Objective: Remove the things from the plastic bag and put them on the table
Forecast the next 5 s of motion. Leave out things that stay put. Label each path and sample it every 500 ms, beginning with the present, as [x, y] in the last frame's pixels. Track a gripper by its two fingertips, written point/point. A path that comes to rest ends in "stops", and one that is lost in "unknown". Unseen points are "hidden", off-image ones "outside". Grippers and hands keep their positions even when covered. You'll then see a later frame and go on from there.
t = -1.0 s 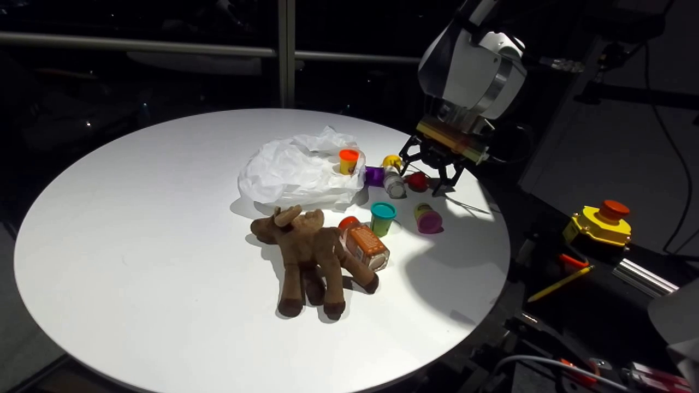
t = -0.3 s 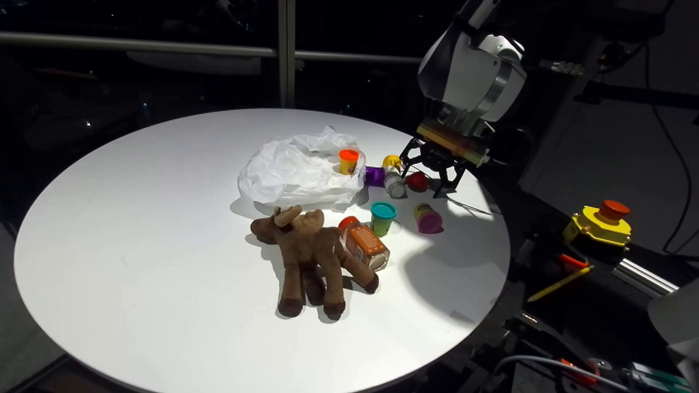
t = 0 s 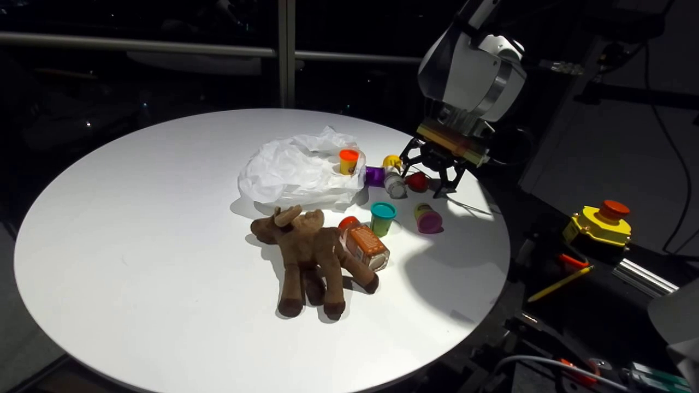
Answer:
yellow tub with orange lid: [348, 162] [348, 162] [348, 162] [348, 162] [348, 162] [348, 162] [347, 161] [346, 160] [345, 160] [343, 155] [355, 141]
gripper: [433, 196]/[403, 179] [450, 174]/[416, 164] [430, 132]/[392, 126] [392, 138]/[354, 134] [366, 157]/[330, 149] [357, 158]/[324, 145] [354, 161]/[322, 147] [358, 158]/[328, 144] [354, 157]/[338, 149] [353, 157]/[337, 149] [357, 125]/[340, 117]

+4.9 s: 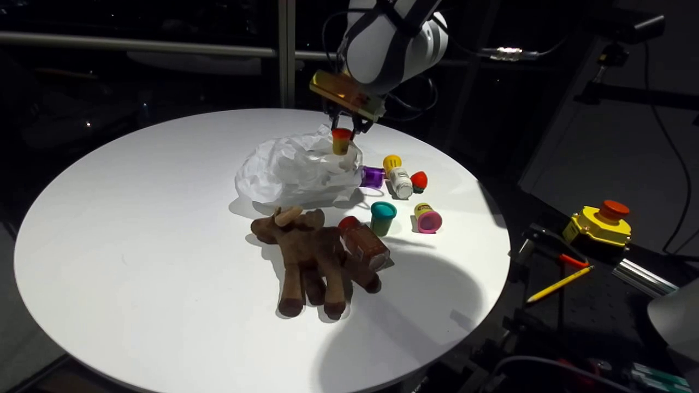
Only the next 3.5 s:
yellow tub with orange lid: [341, 142] [395, 137] [441, 135] [442, 161] [448, 170] [454, 178] stops
gripper: [351, 137]/[335, 129] [402, 106]/[384, 98] [455, 134]/[438, 125] [453, 160]/[436, 150] [454, 177]/[438, 168] [459, 167]/[435, 151] [476, 125]/[449, 101] [490, 156]/[457, 137]

